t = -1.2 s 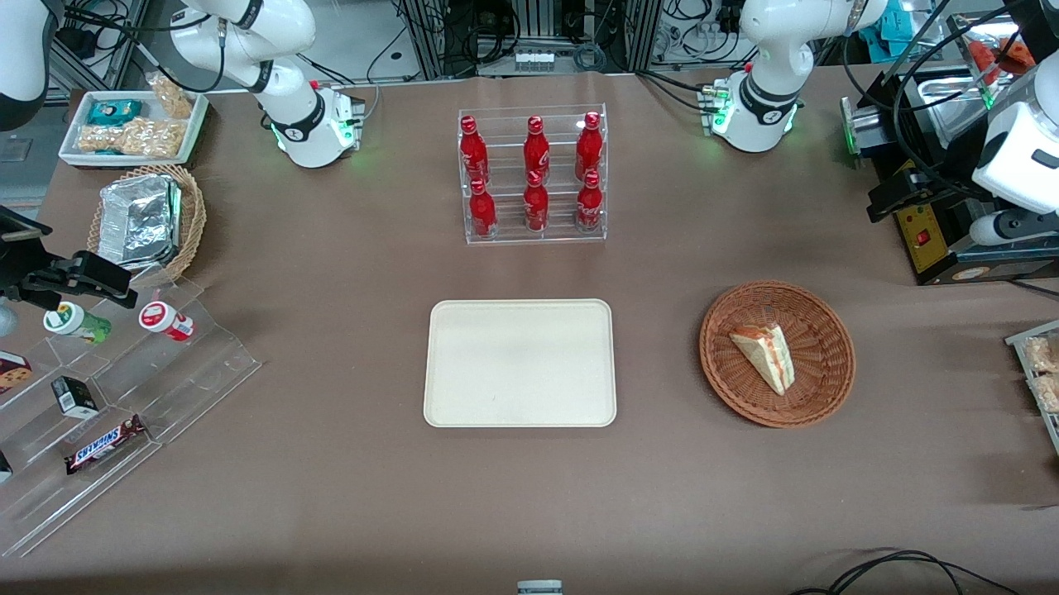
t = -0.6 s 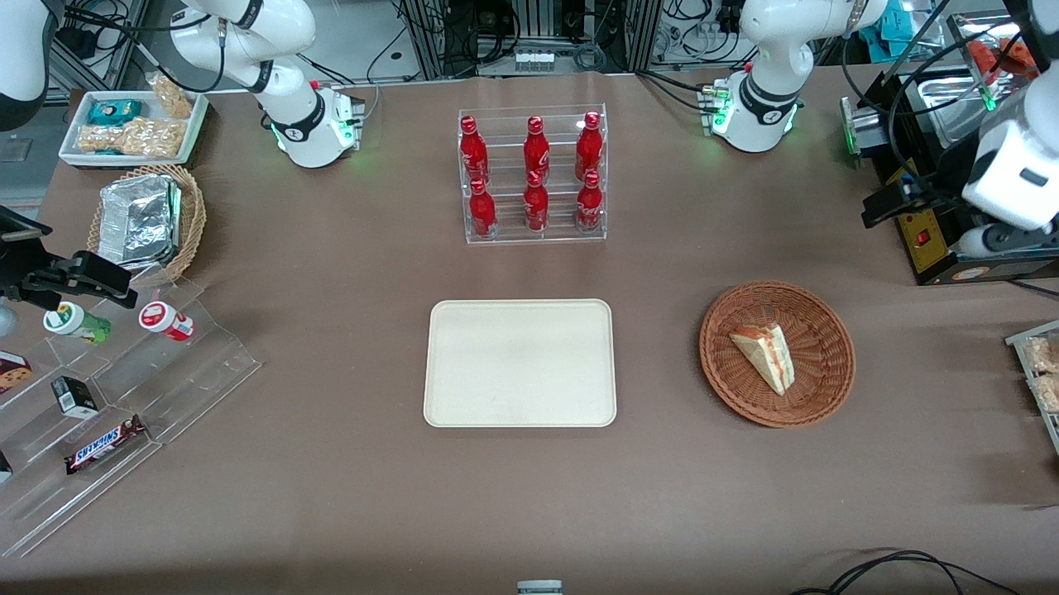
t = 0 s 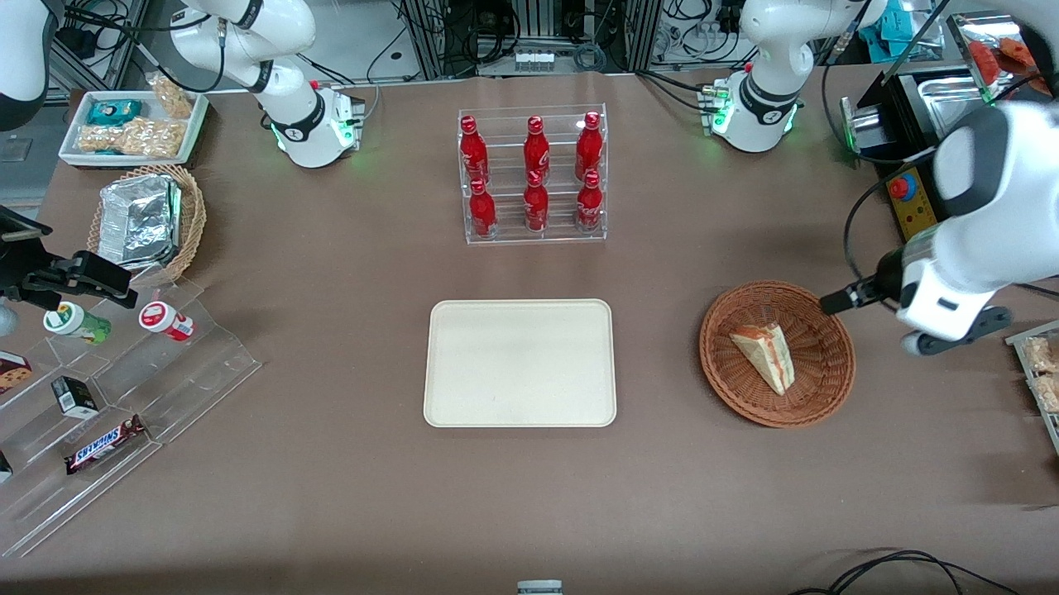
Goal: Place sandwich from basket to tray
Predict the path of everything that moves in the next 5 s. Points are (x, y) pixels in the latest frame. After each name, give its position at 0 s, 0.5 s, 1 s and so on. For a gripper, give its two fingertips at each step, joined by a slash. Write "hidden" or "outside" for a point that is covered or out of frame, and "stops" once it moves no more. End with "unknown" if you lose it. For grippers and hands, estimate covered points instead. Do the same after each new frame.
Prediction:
triangular sandwich: (766, 355) (766, 355) (766, 355) (766, 355) (766, 355) (709, 358) (638, 361) (575, 362) (539, 360) stops
gripper: (824, 308)/(874, 288) (792, 343)/(827, 315) (769, 352)/(801, 324) (744, 348)/(774, 320) (753, 343)/(765, 333) (764, 350)/(769, 346) (659, 332)/(666, 330) (563, 324)/(569, 323) (536, 328)/(545, 328) (522, 340)/(544, 337) (536, 345)/(585, 334)

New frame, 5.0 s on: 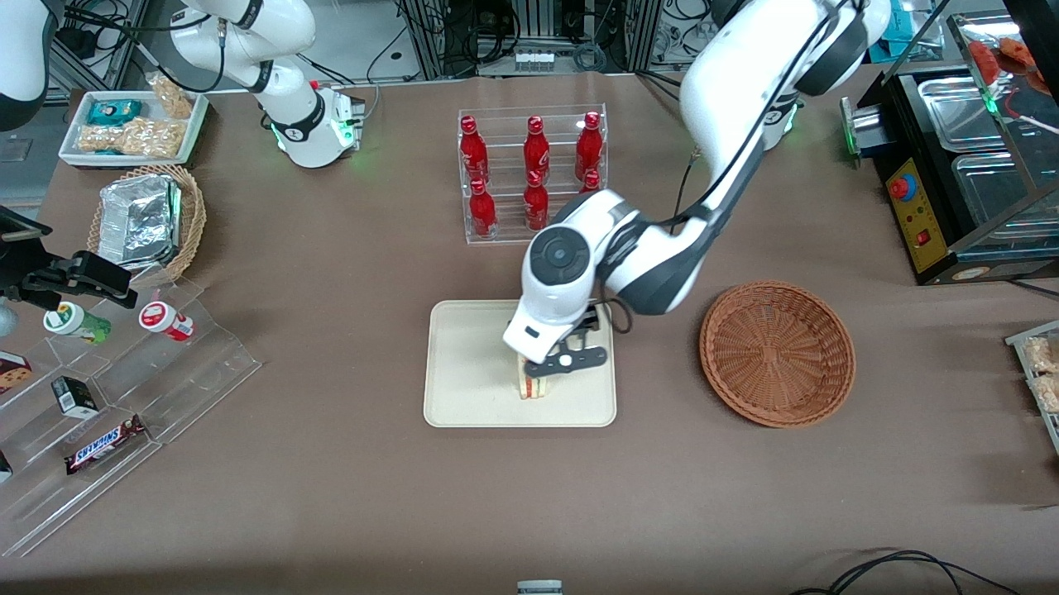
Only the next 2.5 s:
gripper: (530, 345)/(578, 335) (654, 323)/(710, 308) (819, 266)/(881, 255) (862, 231)/(925, 216) (884, 199)/(951, 188) (891, 201)/(960, 192)

